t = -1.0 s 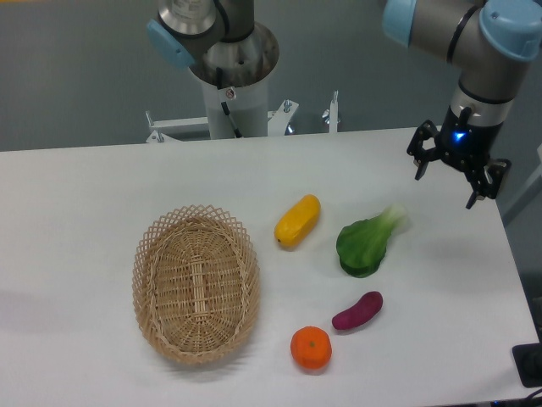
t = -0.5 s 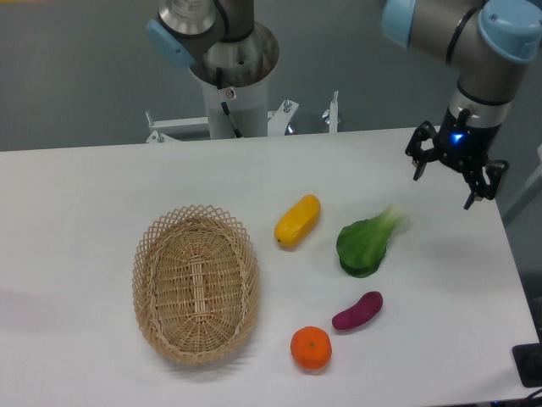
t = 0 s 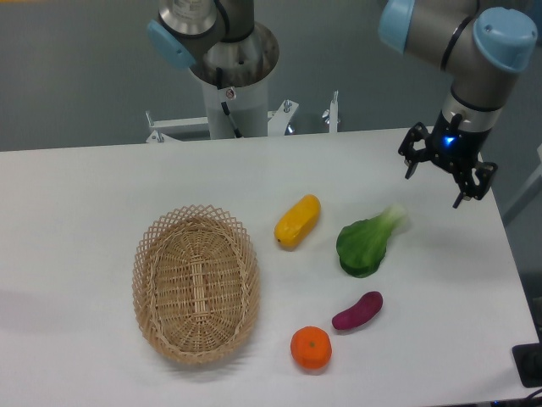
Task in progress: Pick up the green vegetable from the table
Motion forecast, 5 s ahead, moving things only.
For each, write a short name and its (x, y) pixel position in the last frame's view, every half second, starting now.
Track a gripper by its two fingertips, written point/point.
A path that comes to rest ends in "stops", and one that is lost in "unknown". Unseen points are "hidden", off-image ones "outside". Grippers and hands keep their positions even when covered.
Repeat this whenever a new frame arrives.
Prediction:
green bok choy: (368, 242) (368, 242) (368, 242) (368, 242) (368, 242) (370, 243) (371, 243) (373, 243) (380, 245) (387, 248) (381, 256)
gripper: (454, 202)/(410, 176) (440, 199)/(402, 170) (425, 198)/(392, 170) (417, 208)/(384, 181) (415, 215)/(383, 188) (407, 221)/(376, 194) (399, 221)/(385, 208) (403, 219)/(392, 211) (427, 208)/(415, 200) (420, 219)/(406, 212) (407, 227)/(392, 220)

